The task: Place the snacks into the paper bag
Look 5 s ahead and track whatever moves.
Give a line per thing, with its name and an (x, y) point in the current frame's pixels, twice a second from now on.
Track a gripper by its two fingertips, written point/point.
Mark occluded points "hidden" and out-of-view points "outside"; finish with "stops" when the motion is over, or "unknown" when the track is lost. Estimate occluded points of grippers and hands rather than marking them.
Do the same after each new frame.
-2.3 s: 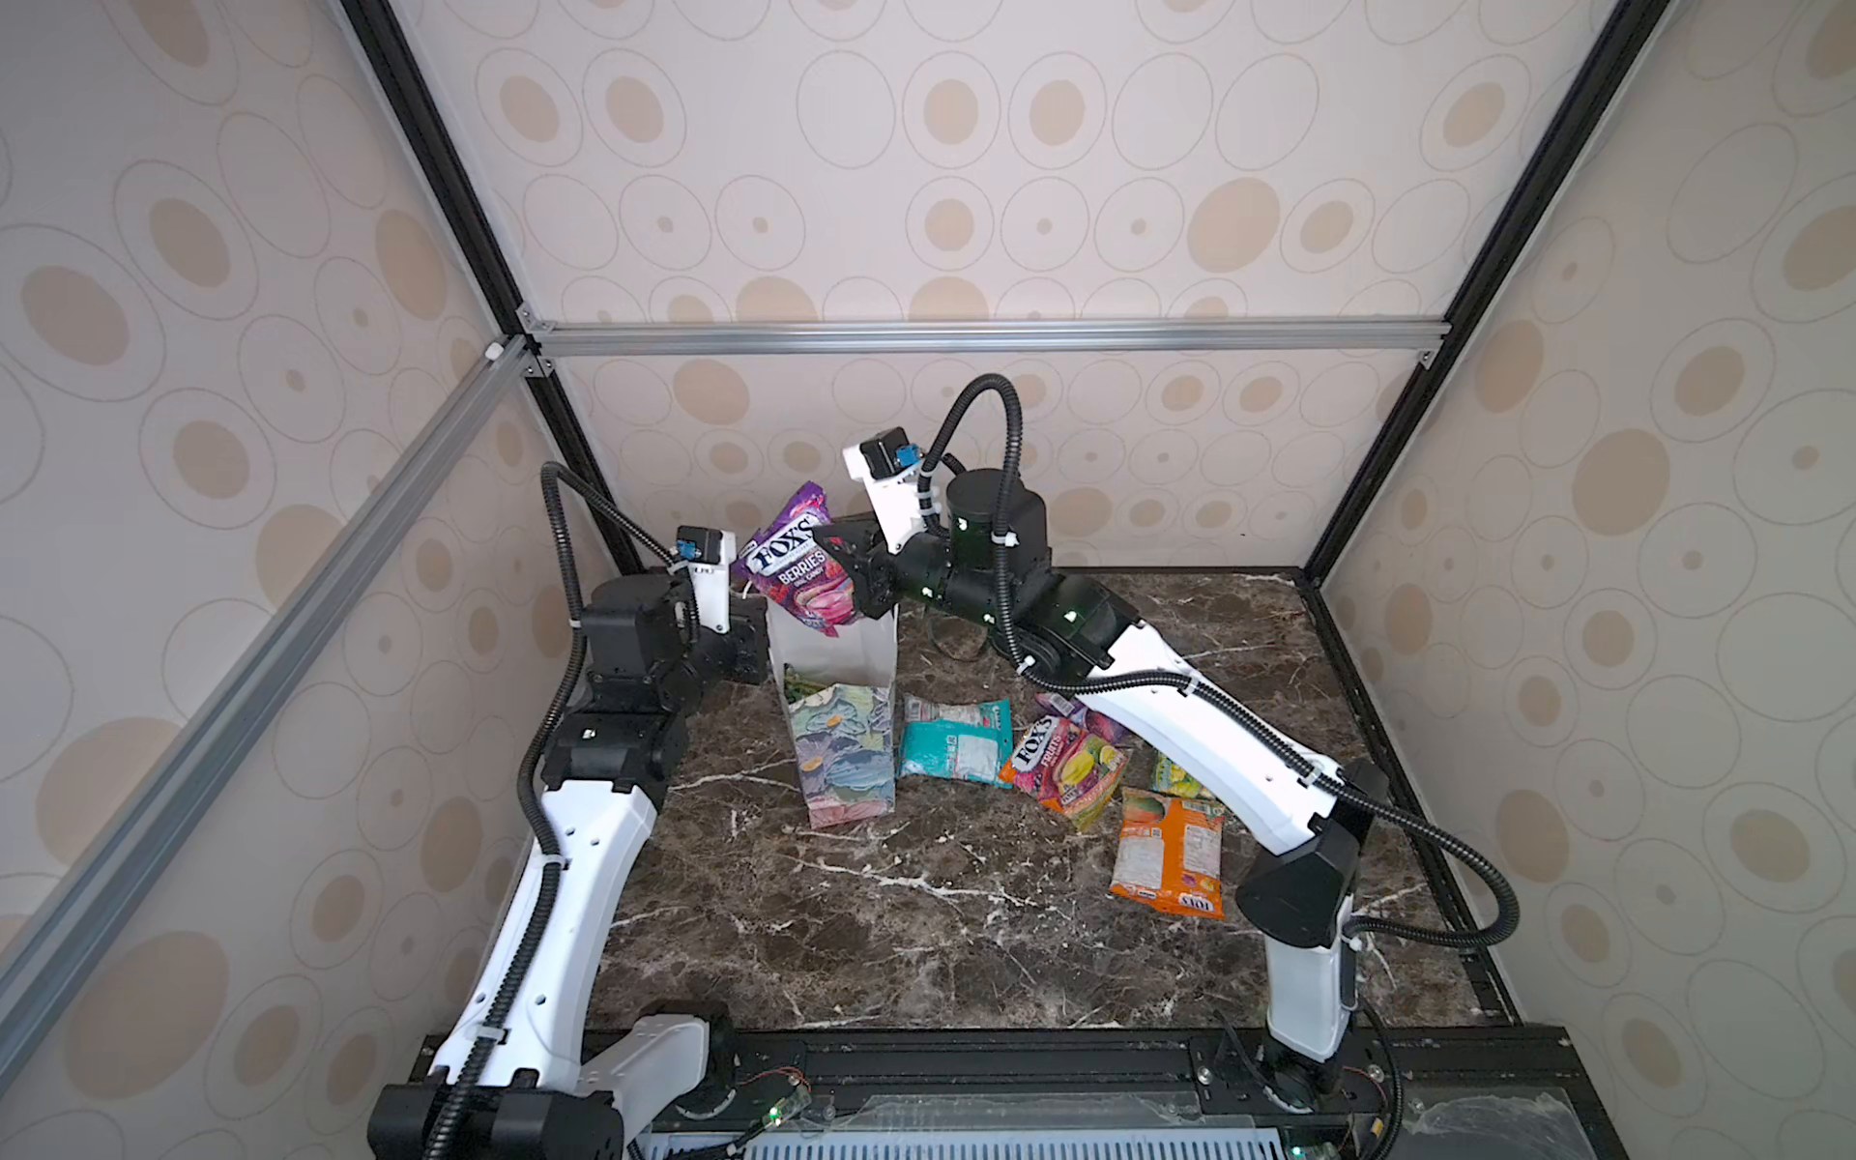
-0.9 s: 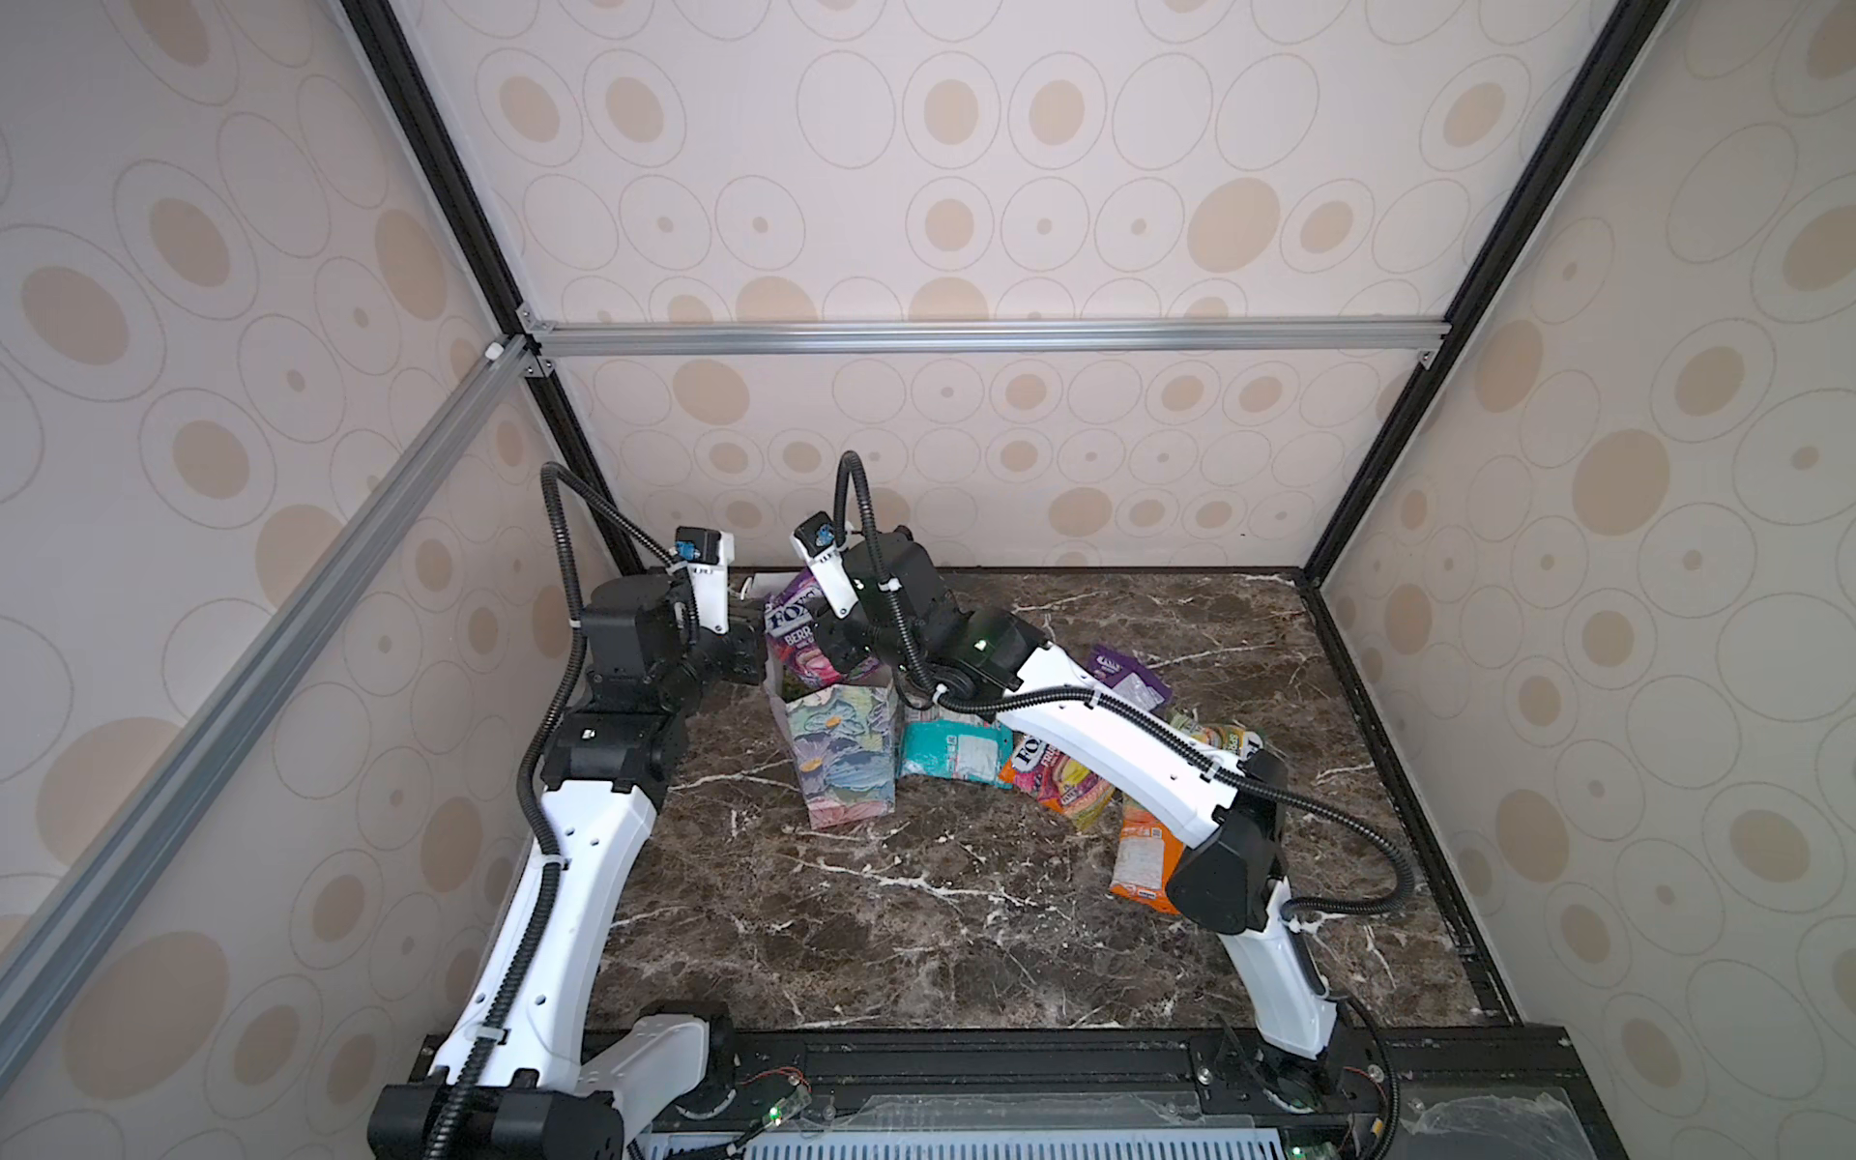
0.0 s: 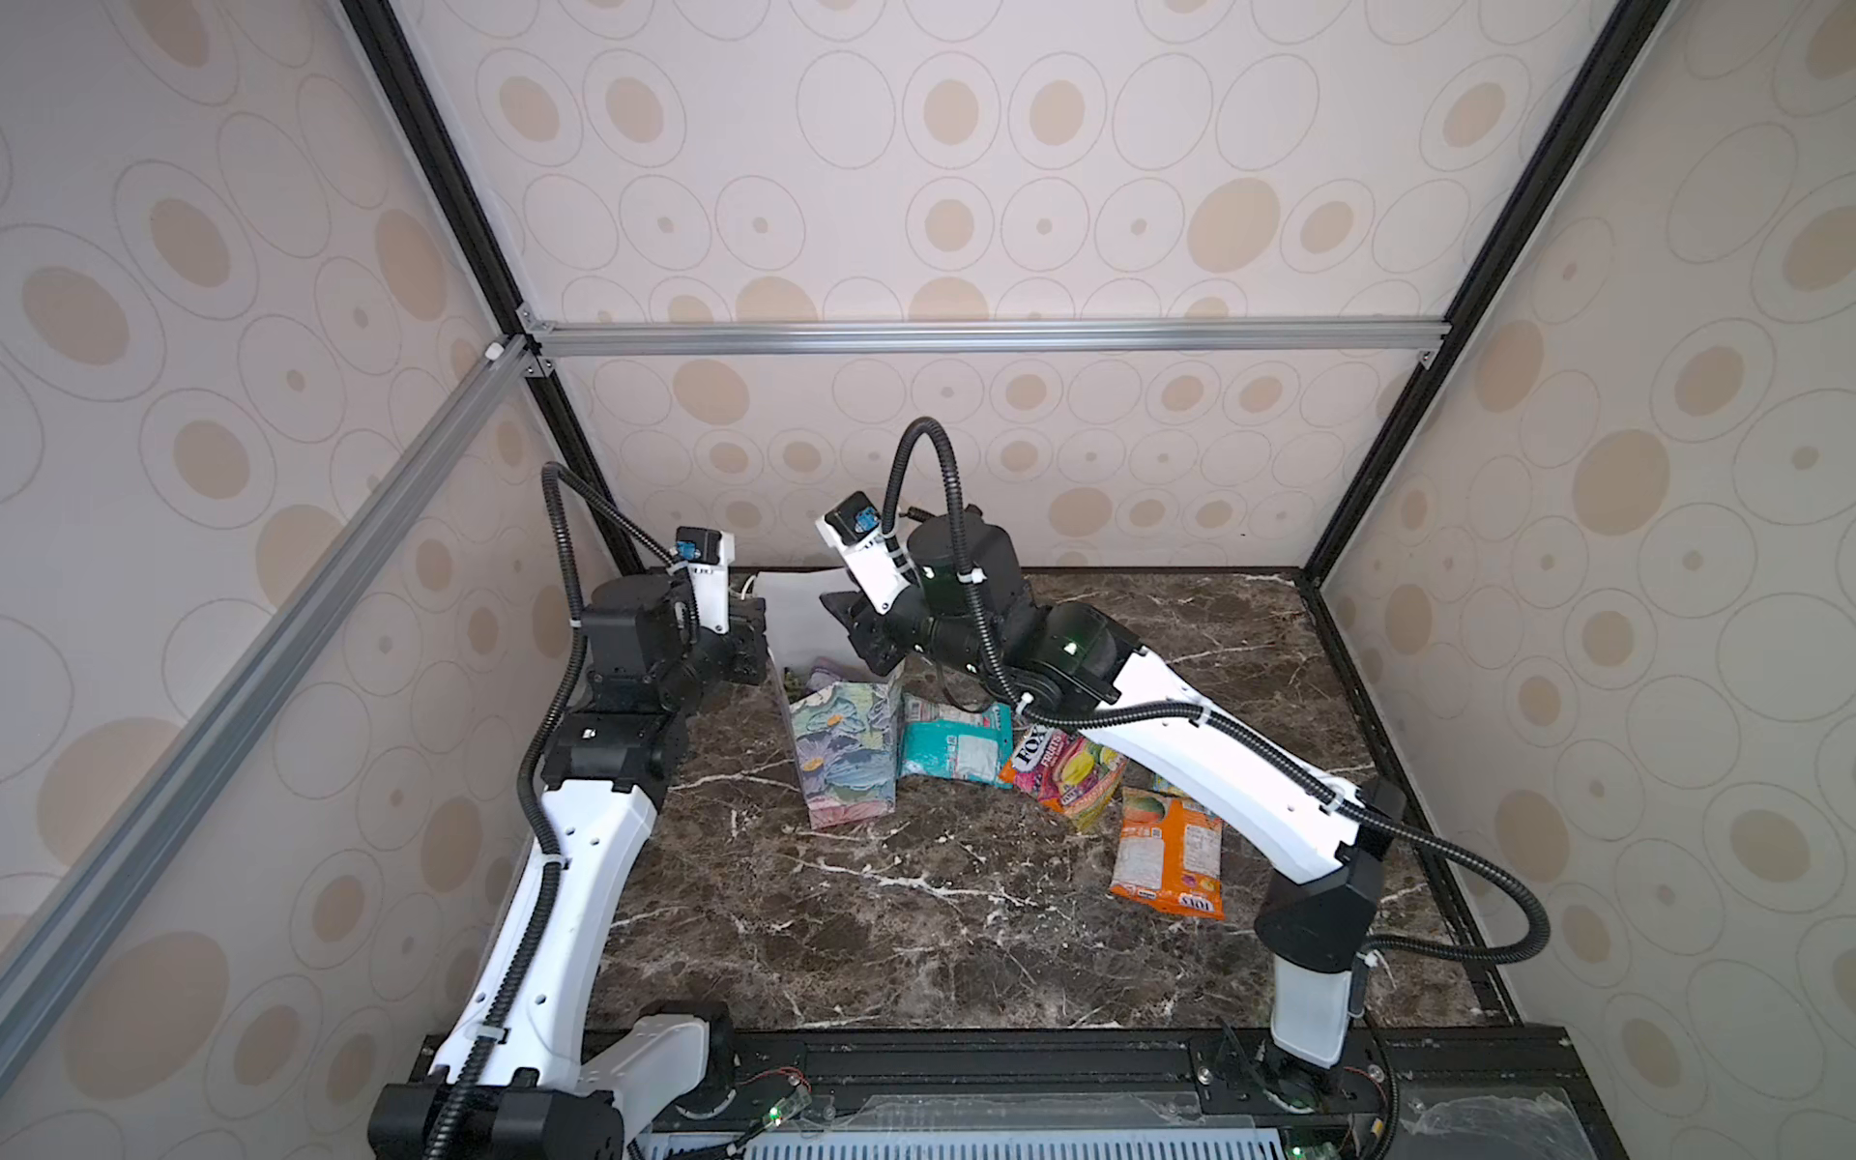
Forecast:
orange candy packet: (1169, 855) (1169, 855) (1169, 855) (1169, 855) (1169, 855) (1170, 855) (1174, 855) (1177, 853) (1169, 855) (1155, 847) (1125, 837)
right gripper: (821, 600)/(853, 589) (967, 705)/(999, 690) (1087, 790)/(1118, 774) (1101, 865)/(1130, 837) (1123, 894)/(1146, 859) (1128, 900)/(1149, 866) (1133, 899)/(1149, 872) (1139, 885)/(1146, 876) (1134, 882)/(1140, 873) (1123, 863)/(1129, 854) (1100, 843)/(1106, 834)

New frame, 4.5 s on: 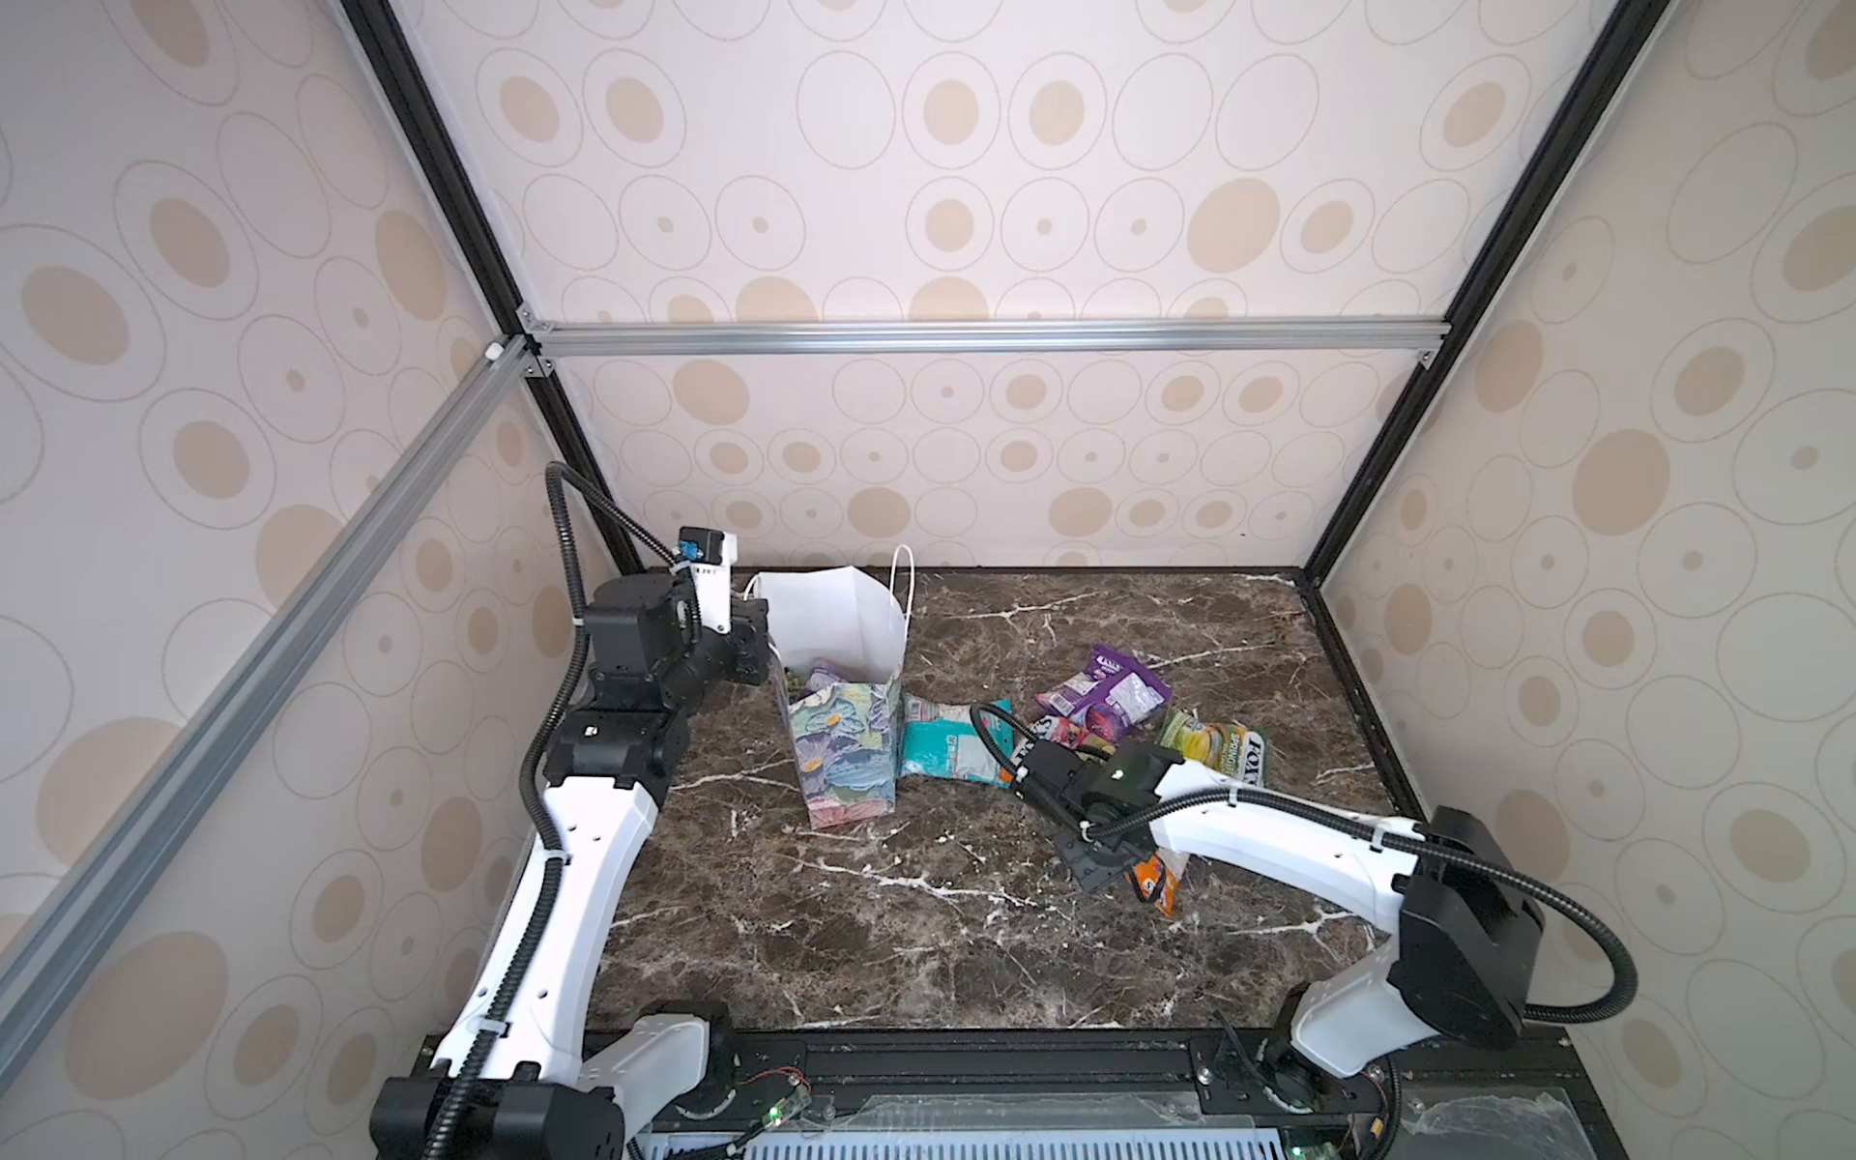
orange candy packet: (1154, 847) (1123, 836) (1082, 826) (1026, 804) (980, 763) (924, 712) (867, 661) (824, 629) (821, 626) (828, 641) (829, 674)
right gripper: (1122, 861)/(1128, 853) (1099, 841)/(1105, 833) (1072, 817)/(1078, 808) (1034, 780)/(1040, 771) (983, 736)/(989, 728) (925, 671)/(931, 663) (867, 606)/(873, 597) (818, 577)/(824, 568) (815, 580)/(821, 571) (820, 595)/(826, 586) (818, 600)/(840, 577)

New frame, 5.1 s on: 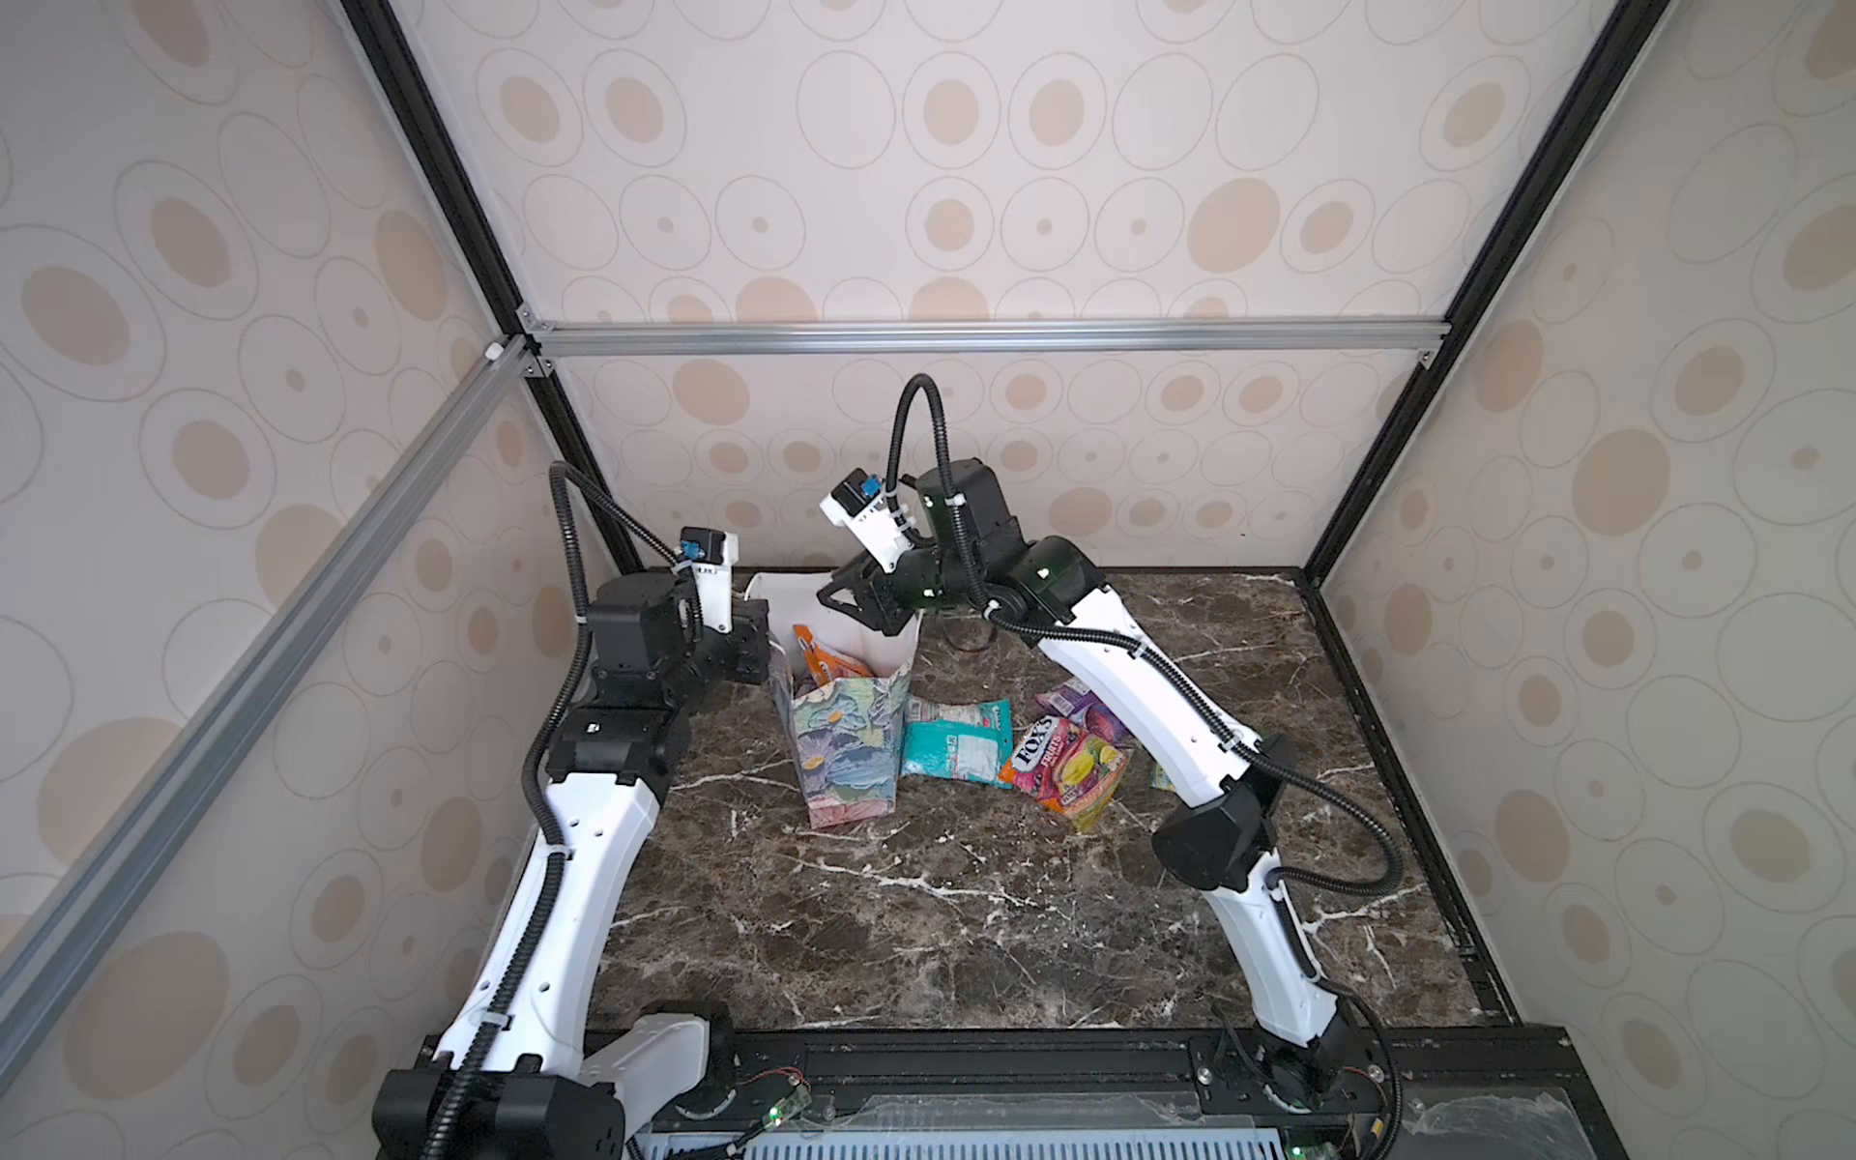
right gripper: (818, 600)/(844, 574) (940, 594)/(963, 568) (1043, 657)/(1069, 634) (1122, 723)/(1141, 698) (1137, 741)/(1152, 715) (1123, 759)/(1135, 730) (1110, 764)/(1121, 739) (1108, 759)/(1114, 748) (1110, 761)/(1117, 750) (1109, 783)/(1119, 759) (1102, 806)/(1114, 774)

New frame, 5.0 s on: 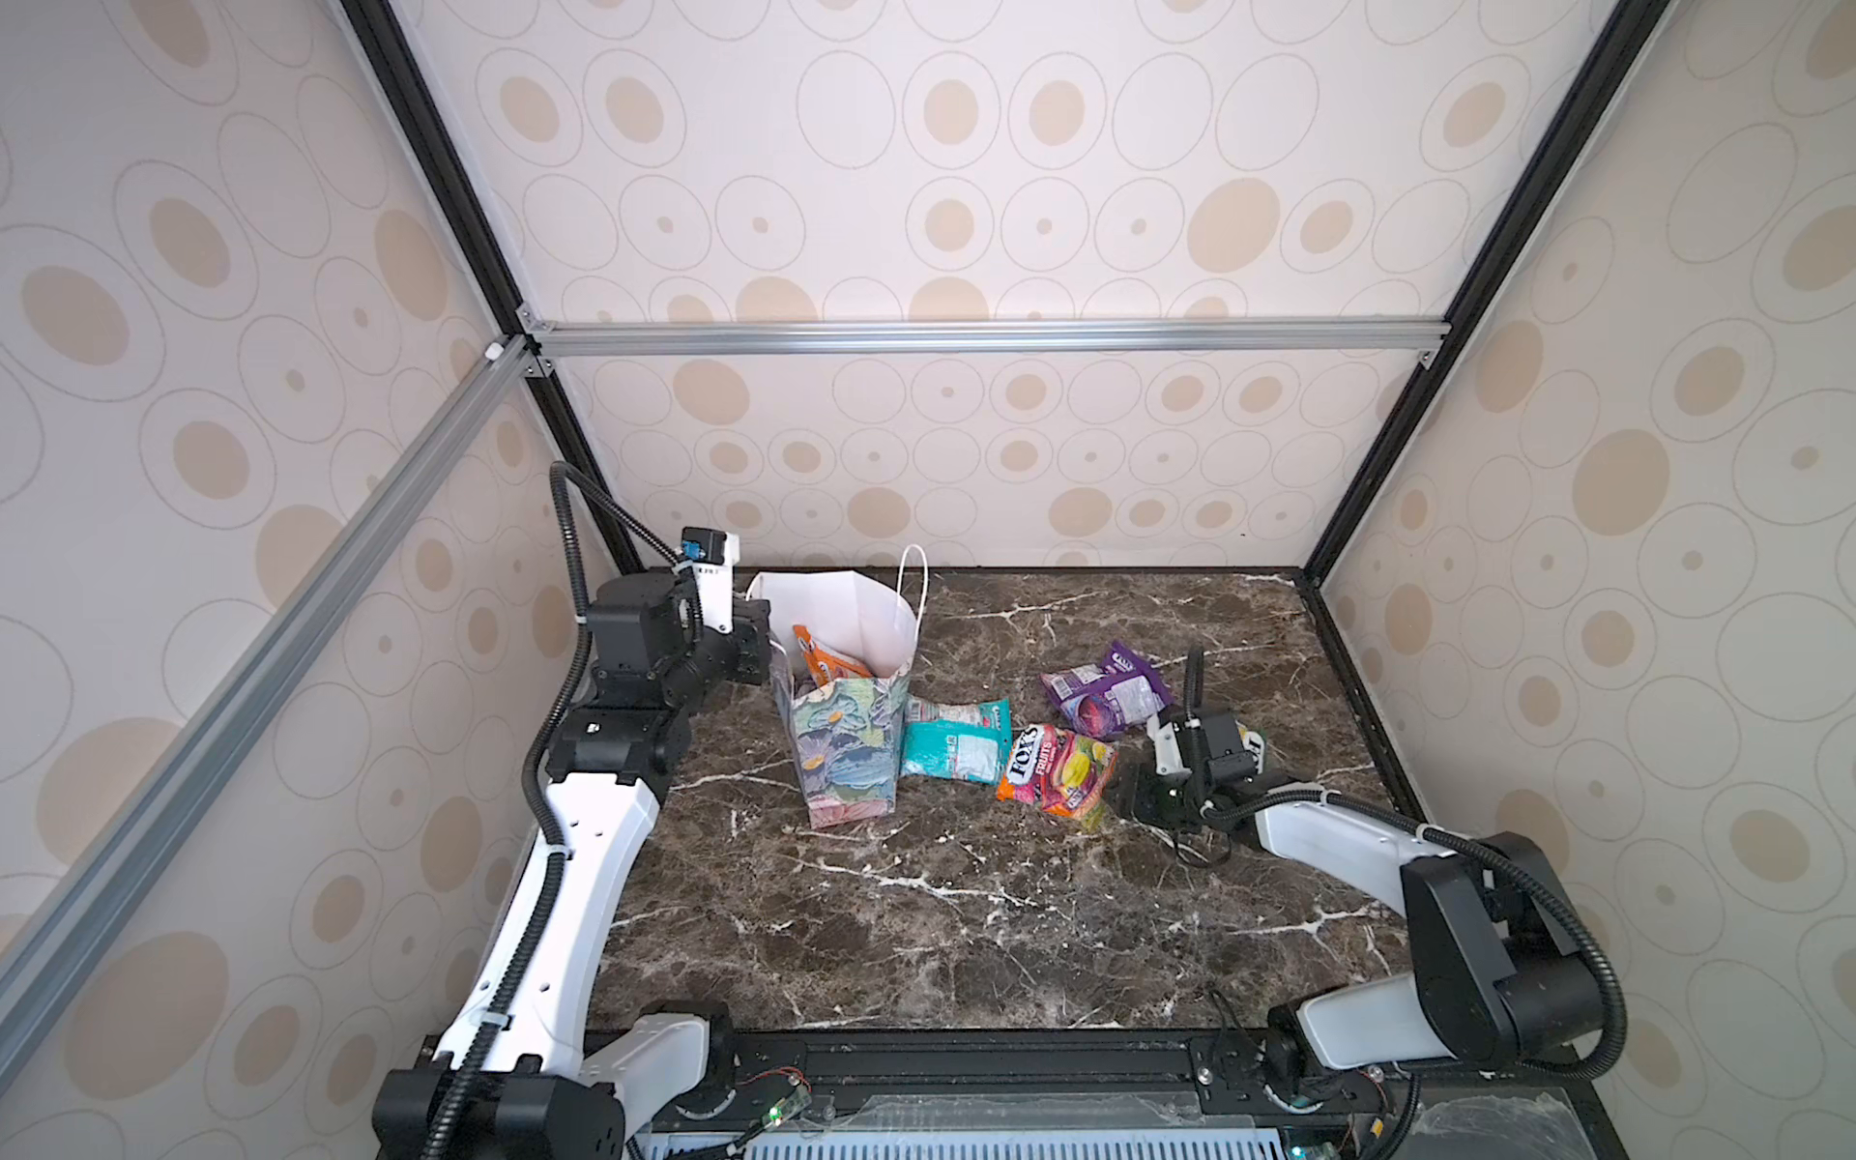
pink and yellow Fox's fruits packet: (1056, 771) (1056, 769) (1053, 771) (1053, 771) (1050, 768) (1045, 764) (1046, 759) (1066, 755) (1087, 760) (1100, 769) (1121, 775)
teal snack packet: (957, 739) (957, 739) (957, 739) (957, 739) (957, 739) (957, 739) (951, 738) (973, 742) (1000, 747) (1017, 750) (1021, 751)
right gripper: (1102, 806)/(1114, 774) (1090, 802)/(1101, 774) (1090, 795)/(1096, 786) (1102, 792)/(1111, 768) (1079, 806)/(1087, 774) (1067, 792)/(1075, 765) (1076, 781)/(1081, 765) (1099, 775)/(1102, 764) (1109, 745)/(1113, 734) (1106, 697)/(1111, 685) (1125, 733)/(1133, 714)

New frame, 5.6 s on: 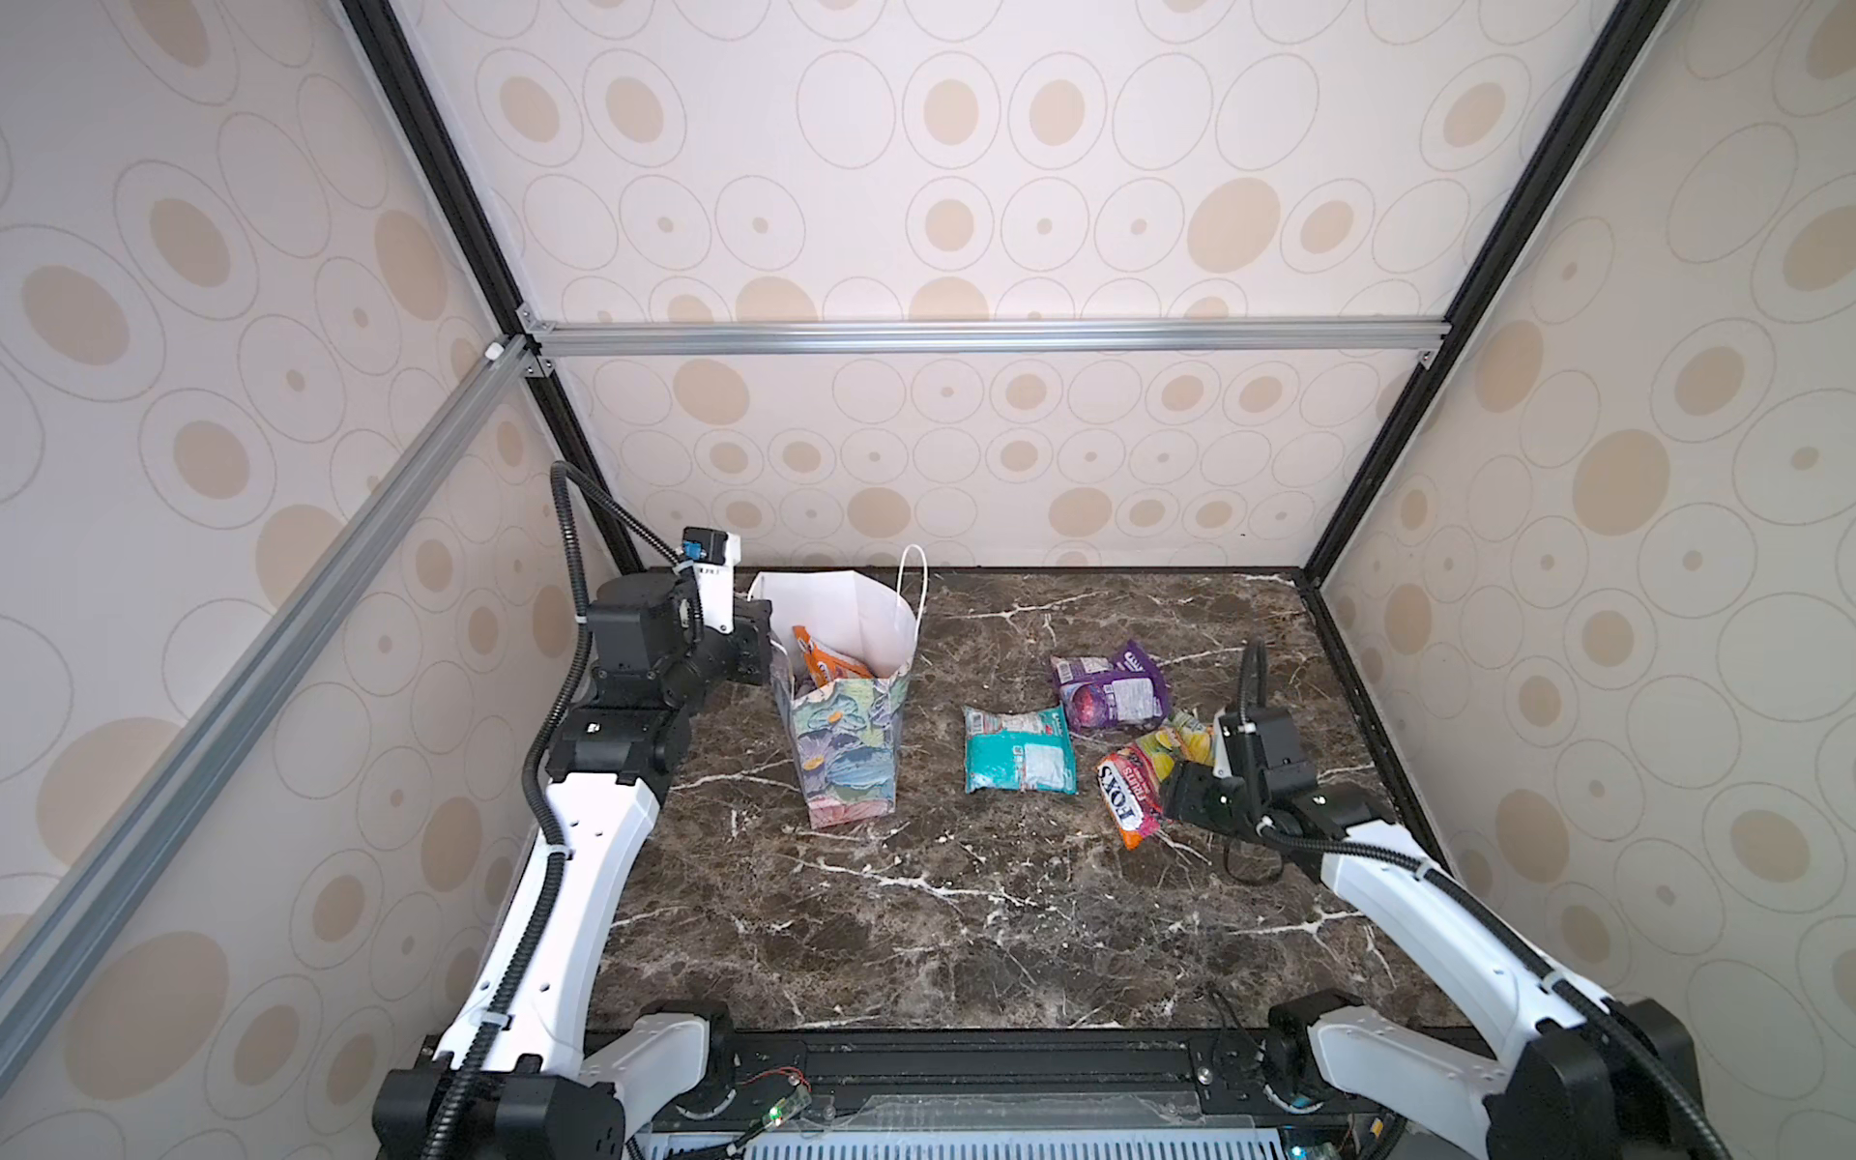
pink and yellow Fox's fruits packet: (1148, 780) (1148, 780) (1148, 780) (1140, 780) (1161, 763) (1174, 728) (1137, 673) (1075, 611) (984, 553) (880, 551) (820, 560)
right gripper: (1154, 800)/(1166, 771) (1191, 823)/(1214, 794) (1177, 809)/(1201, 783) (1177, 800)/(1189, 789) (1197, 770)/(1203, 762) (1189, 710)/(1195, 702) (1154, 656)/(1160, 647) (1090, 590)/(1096, 582) (996, 532)/(1001, 523) (895, 526)/(901, 517) (838, 528)/(846, 519)

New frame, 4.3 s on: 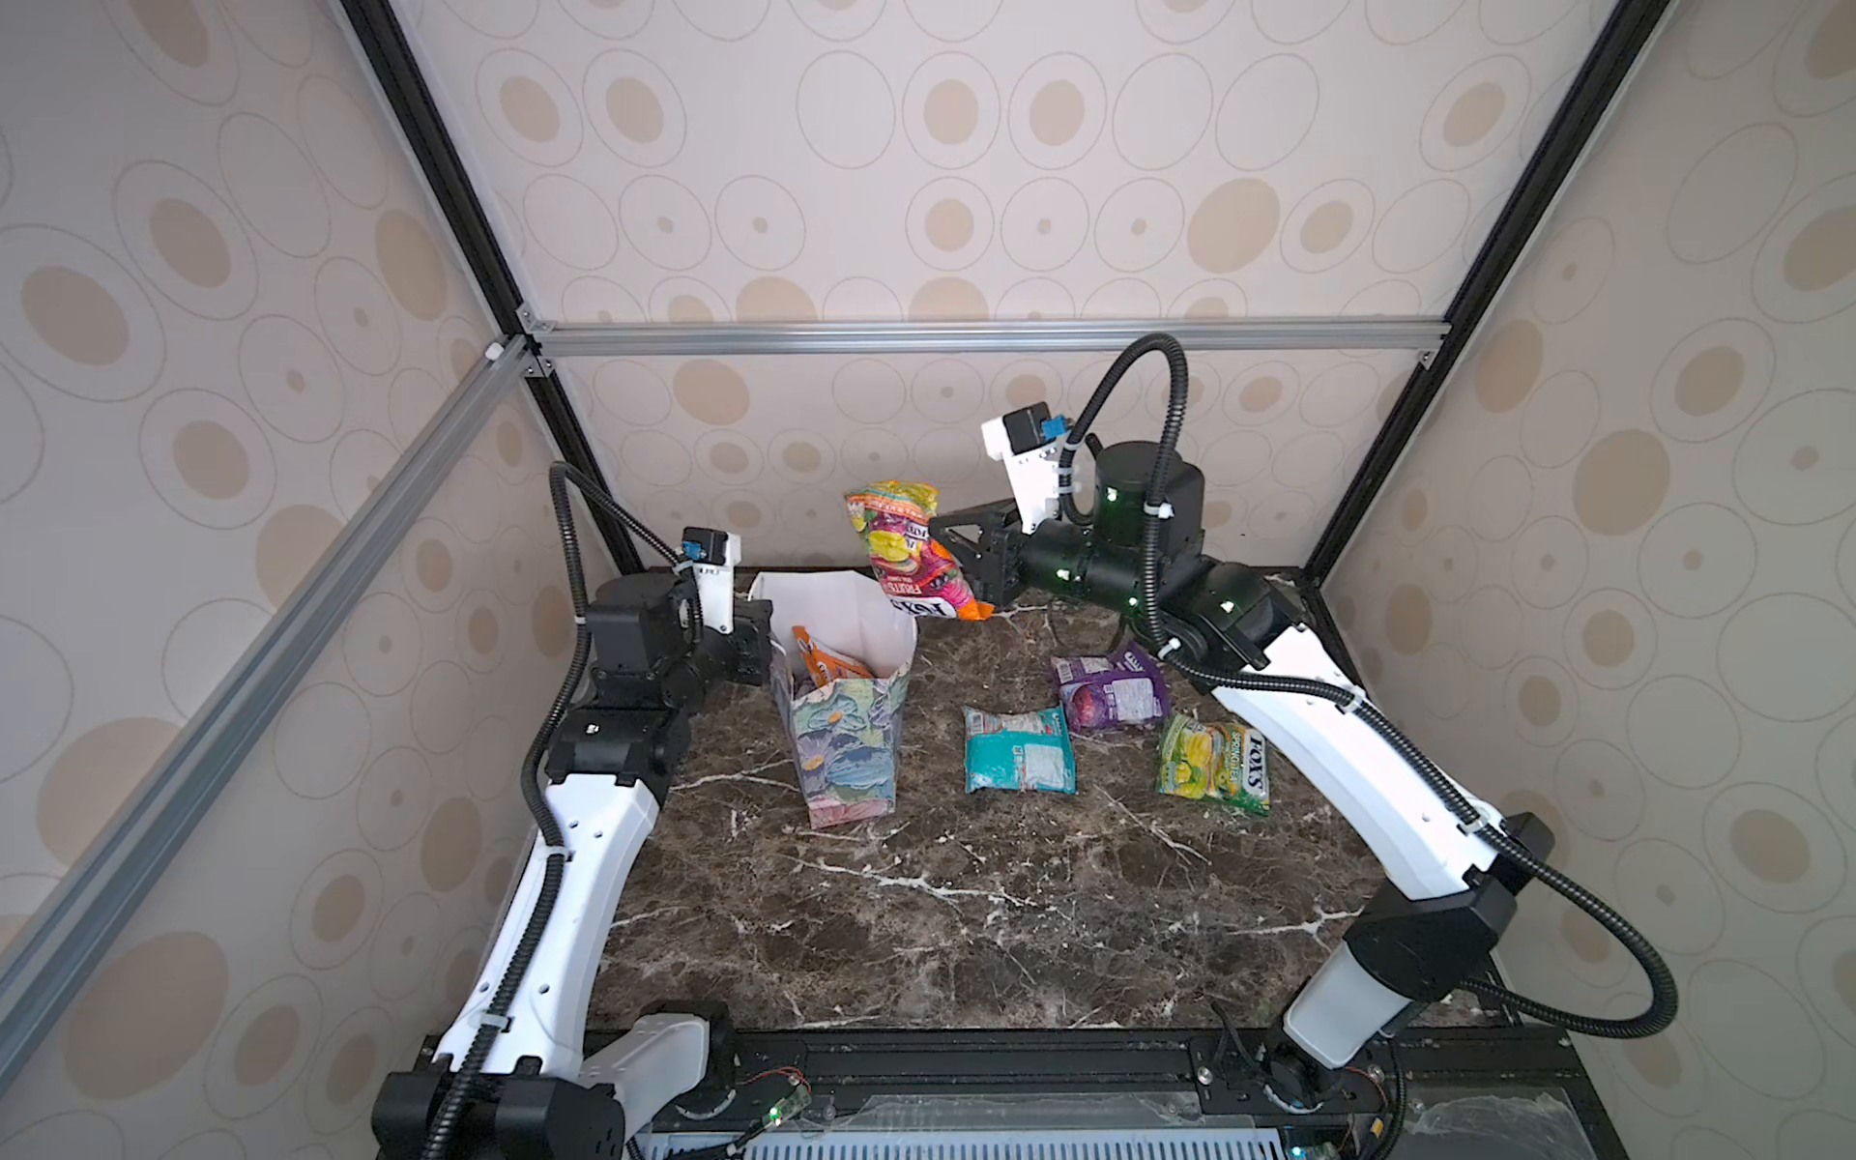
pink and yellow Fox's fruits packet: (916, 551) (839, 551) (825, 585) (836, 632) (841, 671) stops
right gripper: (928, 528)/(934, 519) (857, 523)/(863, 515) (838, 546)/(851, 534) (838, 578)/(860, 563) (838, 594)/(867, 577) (917, 629)/(946, 611) (1023, 693)/(1052, 673) (1091, 751)/(1119, 730) (1075, 797)/(1094, 770) (1061, 789)/(1073, 757) (1056, 760)/(1064, 734)

